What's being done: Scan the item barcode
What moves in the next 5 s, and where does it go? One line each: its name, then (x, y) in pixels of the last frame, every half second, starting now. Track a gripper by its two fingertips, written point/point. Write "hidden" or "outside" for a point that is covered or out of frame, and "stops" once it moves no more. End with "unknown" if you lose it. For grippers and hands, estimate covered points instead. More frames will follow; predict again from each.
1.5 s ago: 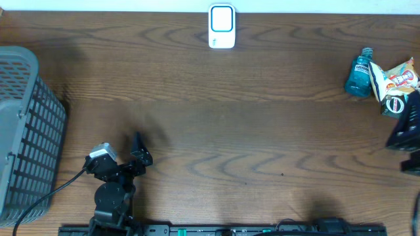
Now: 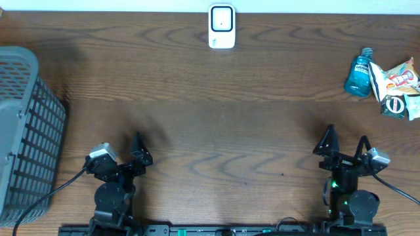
robot's right gripper: (332, 125)/(363, 135) (326, 129)/(358, 140) (326, 129)/(358, 139) (326, 129)/(358, 139) (326, 129)/(358, 139) (326, 129)/(358, 139) (326, 129)/(358, 139) (326, 129)/(358, 139) (320, 131)/(356, 137) stops

